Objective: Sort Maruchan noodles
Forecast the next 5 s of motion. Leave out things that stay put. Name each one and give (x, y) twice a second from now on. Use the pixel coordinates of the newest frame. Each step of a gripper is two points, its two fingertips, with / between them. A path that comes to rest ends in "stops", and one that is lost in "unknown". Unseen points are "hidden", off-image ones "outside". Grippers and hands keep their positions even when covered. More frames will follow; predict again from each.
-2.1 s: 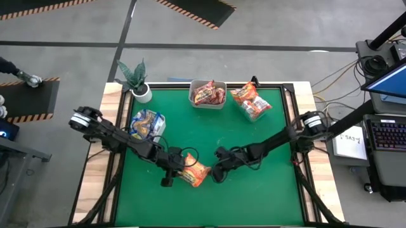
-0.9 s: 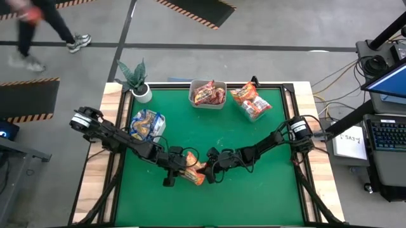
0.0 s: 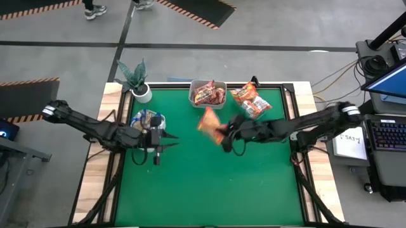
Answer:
orange Maruchan noodle packet: (213, 125) (227, 115) (242, 105) (254, 97) (253, 96) (255, 92) (254, 95) (252, 96) stops
robot's left gripper: (180, 139)/(179, 143) (180, 129)/(181, 133) (181, 123)/(182, 127) (184, 124)/(185, 128) (185, 124)/(185, 128) (185, 124)/(185, 128) (185, 124)/(185, 128) (185, 124)/(185, 128) (185, 124)/(185, 128) (183, 124)/(184, 128) (169, 121)/(170, 125)
robot's right gripper: (214, 131)/(215, 130) (254, 97)/(255, 96) (258, 104)/(259, 103) (257, 107)/(258, 106) (254, 105)/(257, 103) (256, 93)/(261, 91) (256, 104)/(261, 102) (256, 95)/(264, 92) (255, 91)/(259, 90) (252, 92)/(254, 90) (254, 93)/(256, 92)

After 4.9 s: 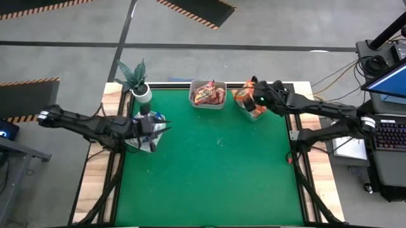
robot's left gripper: (172, 122)/(173, 126) (157, 119)/(158, 123) (149, 117)/(150, 121) (155, 122)/(156, 126) (155, 118)/(157, 121) stops
robot's right gripper: (254, 90)/(256, 88) (250, 108)/(251, 106) (255, 115)/(255, 113) stops

